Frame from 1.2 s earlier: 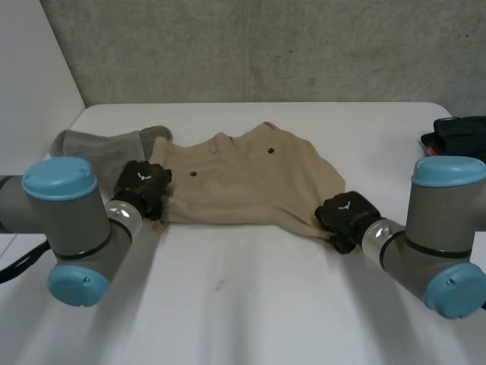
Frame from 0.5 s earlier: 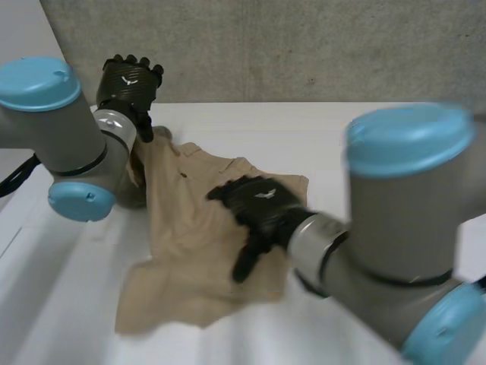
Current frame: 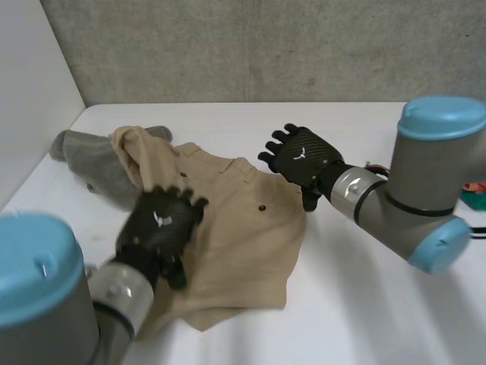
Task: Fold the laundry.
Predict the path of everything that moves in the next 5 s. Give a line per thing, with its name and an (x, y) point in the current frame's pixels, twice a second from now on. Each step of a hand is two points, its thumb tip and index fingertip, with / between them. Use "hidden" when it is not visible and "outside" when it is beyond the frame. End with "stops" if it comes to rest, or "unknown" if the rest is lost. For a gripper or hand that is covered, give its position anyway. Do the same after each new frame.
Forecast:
tan shorts: (216, 228) (217, 227) (247, 167) (244, 205) (241, 236) (242, 238) (245, 237) (245, 206) (254, 184) (253, 88) (260, 167)
left robot hand: (179, 286)/(204, 202) (197, 294)/(213, 247) (179, 162)/(179, 135) (190, 151)/(188, 105) (193, 161)/(194, 100) (170, 260)/(192, 198) (170, 341)/(203, 280) (149, 237)/(166, 200) (153, 154)/(161, 126) (139, 37)/(146, 27) (173, 212)/(183, 192)
right robot hand: (309, 208)/(260, 156) (305, 214)/(270, 191) (357, 113)/(345, 91) (352, 124)/(343, 76) (349, 163)/(337, 100) (349, 286)/(316, 243) (336, 285)/(305, 244) (359, 207)/(340, 181) (371, 144)/(357, 120) (378, 38)/(370, 27) (370, 200)/(357, 180)

